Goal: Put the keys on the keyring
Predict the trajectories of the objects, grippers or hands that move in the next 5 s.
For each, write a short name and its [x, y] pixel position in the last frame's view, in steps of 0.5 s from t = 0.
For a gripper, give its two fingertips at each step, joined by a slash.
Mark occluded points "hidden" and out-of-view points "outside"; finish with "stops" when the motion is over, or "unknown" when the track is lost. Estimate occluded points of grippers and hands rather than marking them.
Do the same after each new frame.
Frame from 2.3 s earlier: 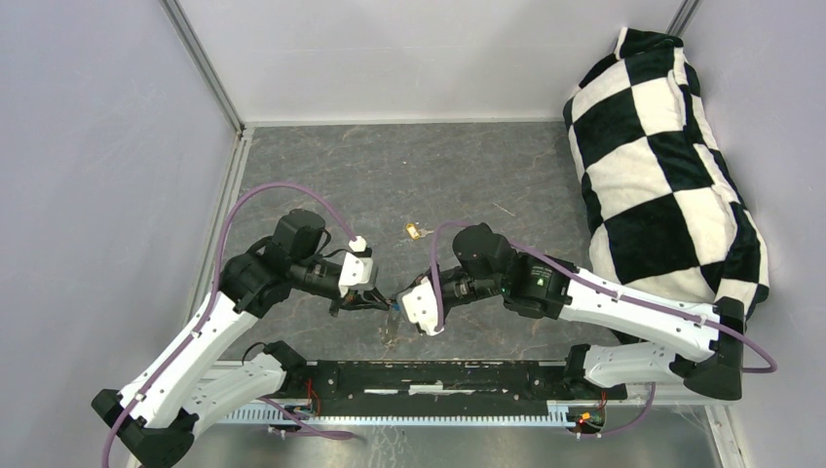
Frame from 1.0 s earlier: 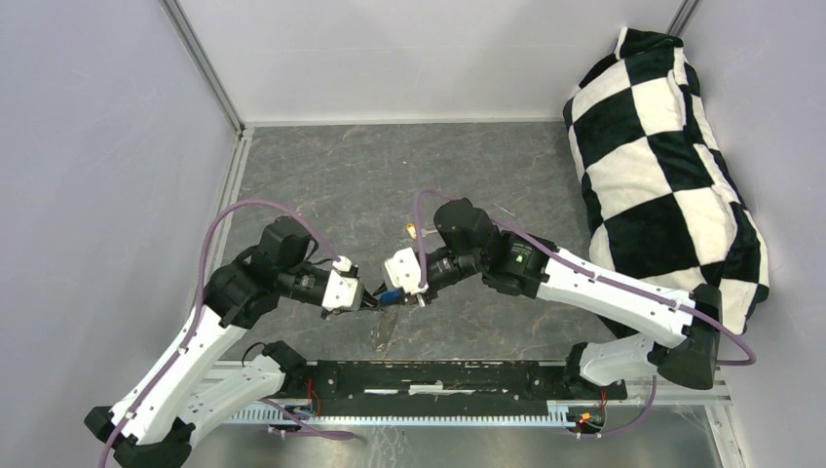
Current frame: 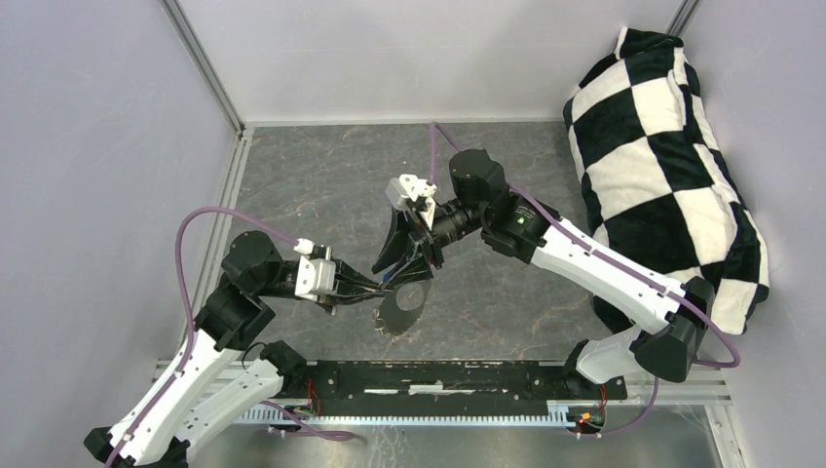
metal keyring plate with small rings: [403, 305] [403, 306] [400, 308] [391, 314] [385, 322] stops
blue-headed key: [388, 277] [386, 275] hidden [392, 342] stops
robot's left gripper: [395, 292]/[395, 292] [395, 291]/[395, 291] [392, 294]/[392, 294] [387, 303]/[387, 303] [379, 320]/[379, 320] [381, 317]/[381, 317] [381, 314]/[381, 314] stops
robot's right gripper: [380, 284]/[373, 269] [380, 280]/[374, 267] [382, 262]/[378, 247] [410, 260]/[414, 237] [421, 281]/[422, 260] [388, 296]/[385, 276] [379, 314]/[375, 300] [378, 307]/[378, 307] [387, 309]/[387, 309] [378, 308]/[378, 308] [377, 309]/[377, 306]

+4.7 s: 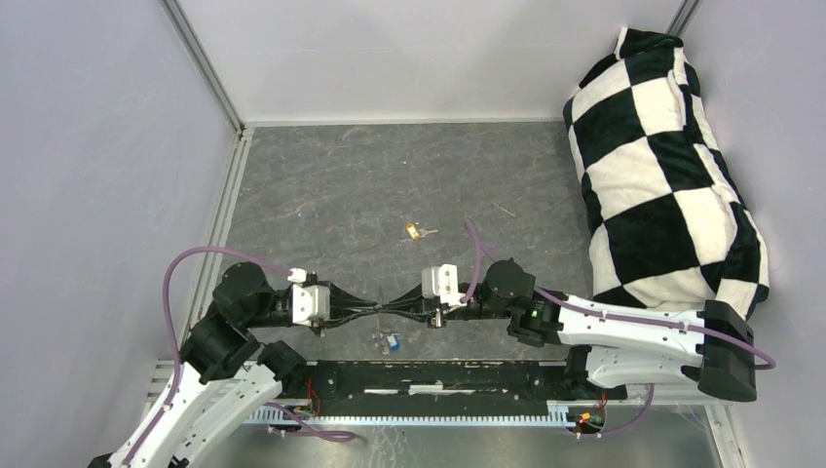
robot's left gripper: [378, 305]/[378, 308] [379, 310]/[379, 310] [380, 308]/[380, 308] [379, 307]/[379, 307] [380, 301]/[379, 311] [377, 300]/[377, 309] [381, 299]/[382, 306] [382, 304]/[382, 304] [377, 318]/[377, 318] [375, 323]/[375, 323] [373, 309]/[373, 309]
robot's right gripper: [378, 309]/[378, 309] [383, 311]/[383, 294] [384, 306]/[381, 293] [386, 310]/[384, 304] [379, 301]/[379, 301] [383, 303]/[383, 303] [379, 300]/[379, 300] [378, 304]/[378, 303] [404, 301]/[403, 288] [412, 303]/[413, 289] [416, 328]/[416, 308]

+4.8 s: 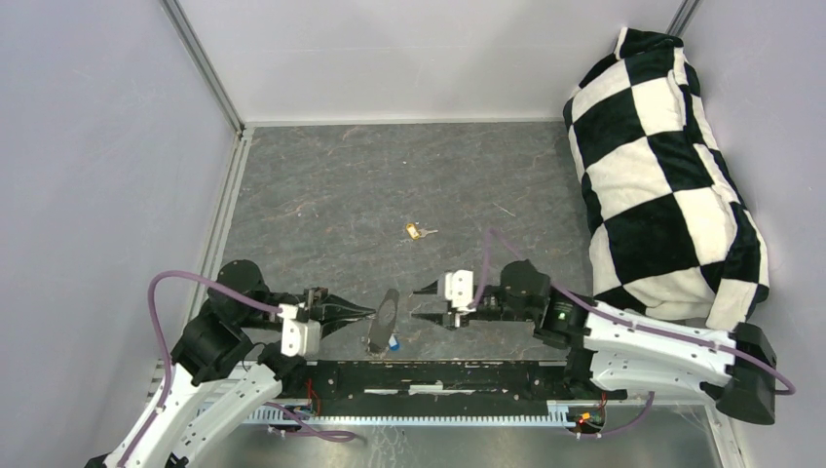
metal keyring plate with small rings: [383, 322] [371, 325] [358, 328] [357, 327] [360, 326] [358, 327] [361, 327] [375, 329] [391, 330] [396, 324] [397, 326]
blue-headed key: [391, 340] [391, 340] [391, 340] [391, 340] [391, 340] [389, 339] [396, 325] [403, 308] stops
robot's left gripper: [376, 313]/[376, 313] [358, 312]/[358, 312] [352, 321]/[352, 321] [352, 321]/[352, 321] [352, 320]/[352, 320] [352, 320]/[352, 320] [352, 320]/[352, 320] [370, 322]/[370, 322] [386, 324]/[386, 324] [393, 315]/[393, 315] [393, 314]/[393, 314]
robot's right gripper: [412, 314]/[413, 293] [410, 330]/[407, 312] [384, 316]/[376, 304] [398, 330]/[389, 320] [394, 330]/[387, 322] [389, 328]/[384, 324] [391, 325]/[391, 325] [408, 299]/[408, 299] [411, 293]/[411, 293] [407, 299]/[407, 299] [402, 300]/[402, 300]

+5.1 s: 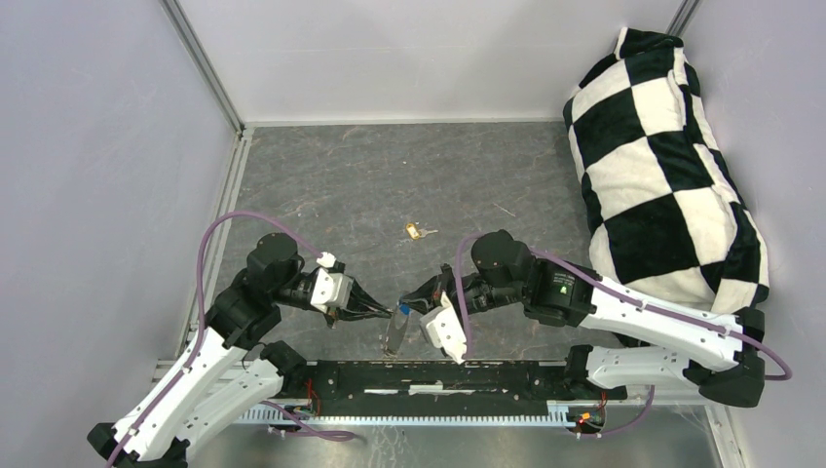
robot's right gripper: [401, 302]/[401, 302] [399, 304]/[399, 304] [400, 305]/[400, 305] [402, 302]/[402, 302] [403, 302]/[403, 302] [402, 303]/[402, 303] [398, 304]/[398, 304] [394, 304]/[394, 304] [385, 302]/[385, 302] [378, 298]/[378, 298] [377, 296]/[373, 286]

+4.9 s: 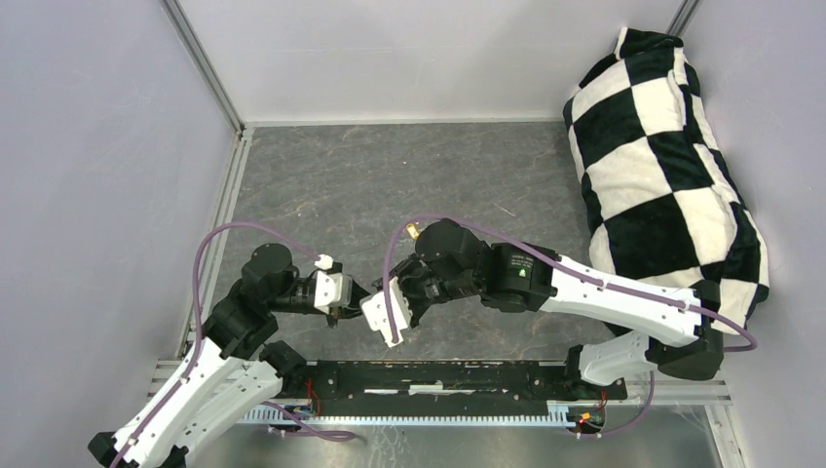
metal keyring plate with small rings: [388, 319] [388, 318] [392, 307] [391, 303] [391, 303] [393, 300] [391, 300] [398, 302] [394, 307] stops
robot's left gripper: [390, 305]/[390, 305] [389, 305]/[389, 305] [388, 299]/[388, 299] [388, 289]/[388, 289] [388, 289]/[388, 289] [388, 288]/[388, 288] [387, 288]/[387, 289] [377, 288]/[379, 304] [376, 268]/[382, 293] [382, 276]/[384, 299] [383, 288]/[383, 288]
robot's right gripper: [377, 296]/[373, 286] [383, 291]/[376, 276] [398, 266]/[393, 245] [389, 292]/[385, 278] [389, 291]/[386, 279] [385, 286]/[384, 282] [384, 283]/[384, 283] [387, 282]/[387, 282] [392, 288]/[392, 288] stops

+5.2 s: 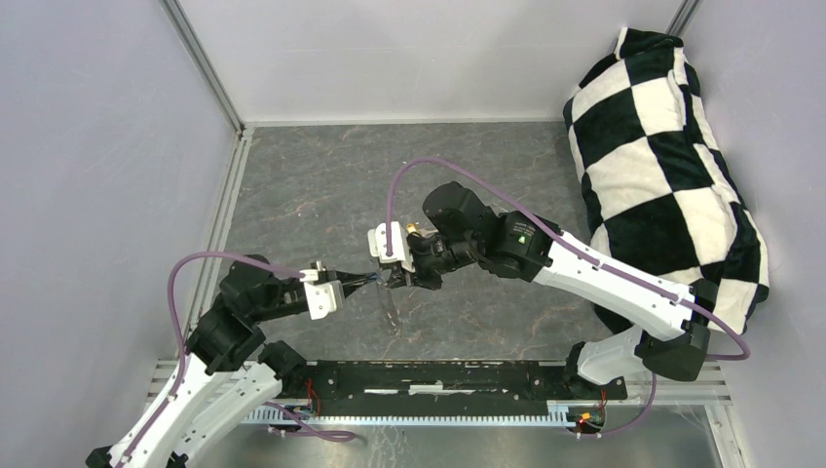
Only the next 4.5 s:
blue-headed key: [374, 277] [370, 278] [370, 288] [384, 293] [382, 290] [383, 292] [383, 288] [379, 292] stops
robot's left gripper: [376, 275]/[376, 275] [369, 278]/[369, 278] [368, 286]/[369, 301] [370, 268]/[375, 299] [383, 277]/[385, 296] [387, 278]/[388, 286] [387, 279]/[387, 279] [384, 284]/[384, 284] stops
robot's right gripper: [388, 285]/[388, 285] [386, 273]/[386, 273] [382, 273]/[382, 273] [389, 279]/[389, 279] [391, 275]/[391, 275] [389, 273]/[389, 273] [389, 277]/[389, 277] [388, 278]/[387, 264] [385, 293]/[383, 283] [383, 282]/[383, 282]

